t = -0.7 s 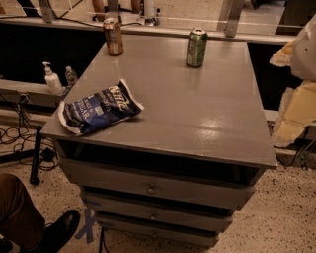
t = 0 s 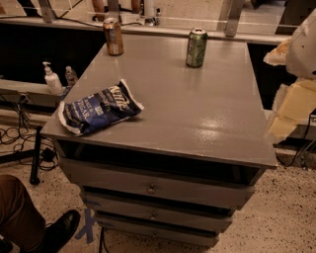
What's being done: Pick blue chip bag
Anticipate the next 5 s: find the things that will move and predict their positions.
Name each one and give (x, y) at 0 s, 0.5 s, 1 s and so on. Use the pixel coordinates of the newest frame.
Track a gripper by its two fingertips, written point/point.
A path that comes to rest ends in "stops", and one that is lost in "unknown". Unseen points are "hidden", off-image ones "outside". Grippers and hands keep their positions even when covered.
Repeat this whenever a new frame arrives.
blue chip bag: (100, 108) (100, 108) (100, 108) (100, 108) (100, 108) (100, 108) (100, 108) (100, 108) (99, 105) (98, 101) (103, 98)
robot gripper with yellow fingers: (270, 140)/(265, 59) (219, 139)/(229, 65) (169, 138)/(193, 70) (135, 136)/(169, 73) (132, 130)/(169, 71) (127, 127)/(164, 72) (115, 126)/(148, 81) (105, 123)/(134, 86) (105, 115)/(125, 90) (111, 106)/(120, 94) (120, 97)/(125, 92)

